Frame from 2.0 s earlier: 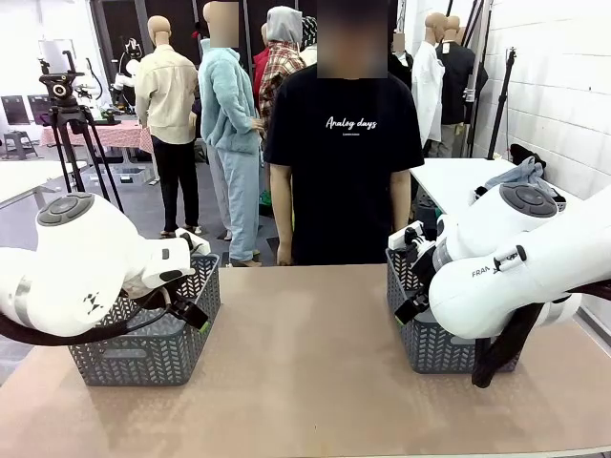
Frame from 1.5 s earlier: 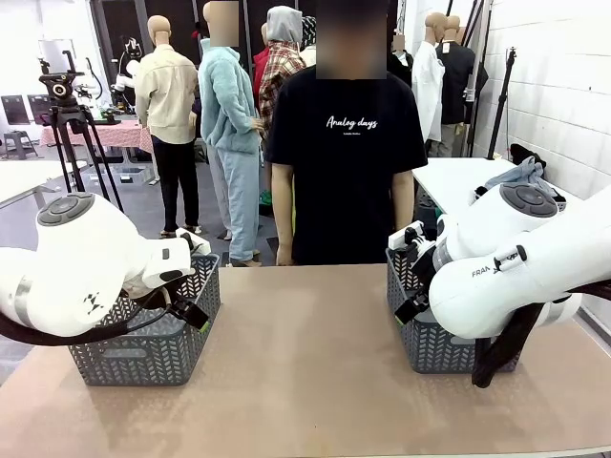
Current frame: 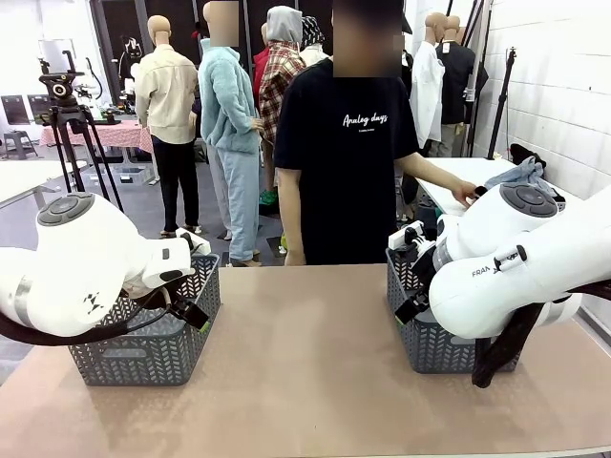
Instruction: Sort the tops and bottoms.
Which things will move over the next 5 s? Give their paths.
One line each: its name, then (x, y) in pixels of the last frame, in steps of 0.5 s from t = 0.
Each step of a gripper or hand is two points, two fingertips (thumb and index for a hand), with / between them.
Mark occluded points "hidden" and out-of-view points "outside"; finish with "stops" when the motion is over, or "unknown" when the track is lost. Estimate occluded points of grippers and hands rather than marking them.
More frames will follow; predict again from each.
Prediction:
translucent white plastic basket: (518, 201) (499, 184) (451, 181) (360, 200) (288, 217) (294, 225) (298, 244) (294, 283) (275, 216) (326, 131) (447, 168)
light blue garment: (520, 180) (501, 162) (454, 156) (365, 171) (297, 188) (307, 216) (314, 254) (310, 319) stops
black and white clothes: hidden hidden (454, 172) (364, 186) (293, 203) (294, 232) (297, 269) (298, 324) (296, 328) stops
hand on the left: (304, 273)/(297, 283) (354, 225)/(355, 236) (362, 194)/(365, 207) (306, 188)/(304, 206) (263, 182)/(259, 203) (276, 171)/(275, 191) (290, 175)/(292, 194) (297, 215)/(291, 231) (245, 156)/(242, 177) (271, 114)/(280, 129) (382, 155)/(393, 180)
hand on the right: (482, 190)/(478, 198) (458, 163)/(457, 172) (421, 156)/(423, 166) (366, 179)/(370, 189) (324, 200)/(329, 211) (338, 212)/(334, 228) (343, 227)/(333, 247) (316, 249)/(308, 265) (309, 239)/(302, 255) (360, 214)/(354, 226) (452, 165)/(449, 179)
robot's left gripper: (203, 328)/(173, 309) (203, 328)/(173, 309) (203, 328)/(173, 309) (203, 328)/(173, 309) (200, 316)/(171, 297) (168, 267)/(138, 249) (129, 241)/(100, 224) stops
robot's right gripper: (429, 301)/(400, 322) (429, 301)/(400, 322) (429, 301)/(400, 322) (429, 301)/(400, 322) (433, 287)/(403, 308) (469, 227)/(436, 242) (487, 220)/(454, 232) stops

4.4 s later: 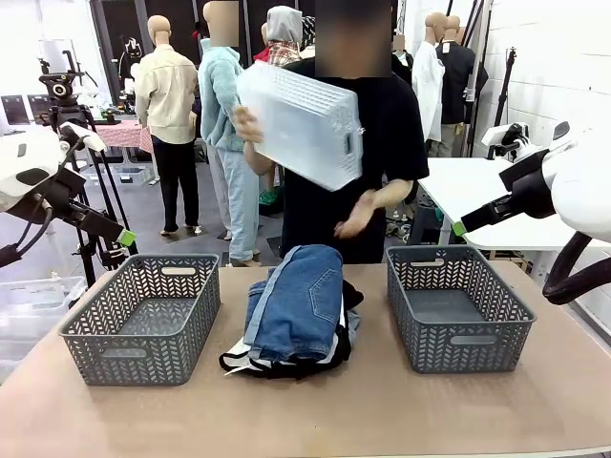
translucent white plastic basket: (302, 124) (423, 161) (485, 185) stops
hand on the left: (249, 106)/(257, 119) (360, 147)/(371, 170) (391, 185)/(399, 202) (343, 236)/(344, 248) (300, 251)/(294, 263) (288, 255)/(284, 264) (288, 253)/(285, 262) (292, 255)/(288, 265) (295, 258)/(291, 268) (295, 251)/(293, 261) (295, 243)/(294, 254)
hand on the right: (342, 223)/(335, 236) (434, 175)/(430, 189) (468, 172)/(457, 190) (449, 191)/(438, 208) (405, 245)/(411, 254) (389, 252)/(393, 262) (388, 253)/(390, 263) (393, 254)/(395, 265) (398, 255)/(401, 266) (393, 250)/(394, 261) (387, 245)/(386, 257)
robot's left gripper: (130, 240)/(102, 224) (130, 240)/(102, 224) (130, 240)/(102, 224) (130, 240)/(102, 224) (130, 240)/(102, 224) (130, 240)/(102, 224) (130, 240)/(102, 224) (130, 240)/(102, 224) (130, 240)/(102, 224) (130, 240)/(102, 224) (179, 242)/(153, 223)

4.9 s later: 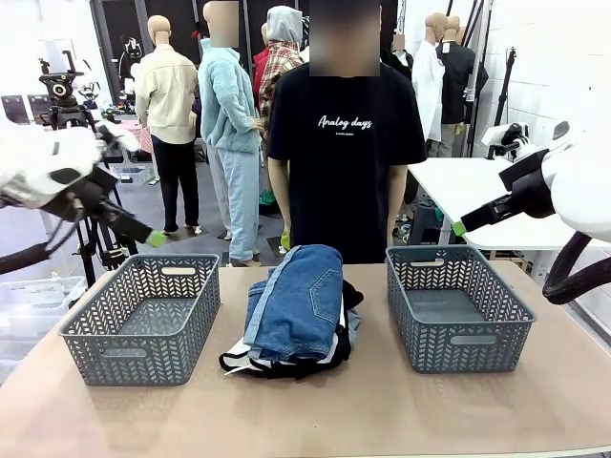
robot's left gripper: (160, 242)/(134, 223) (226, 247)/(198, 235) (225, 248)/(196, 236) (297, 266)/(268, 262) (312, 278)/(277, 277) (316, 274)/(280, 271) (317, 266)/(278, 261) (322, 271)/(281, 273) (318, 273)/(277, 272) (323, 280)/(283, 279) (322, 285)/(289, 285)

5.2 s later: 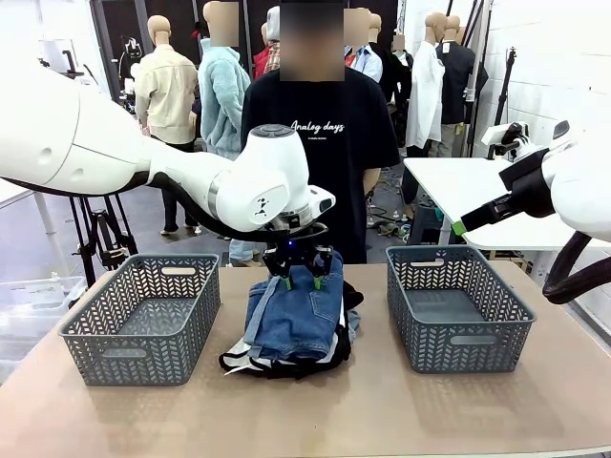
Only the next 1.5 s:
robot's left gripper: (318, 287)/(293, 287) (306, 286)/(299, 286) (304, 284)/(304, 284) (304, 265)/(304, 265)

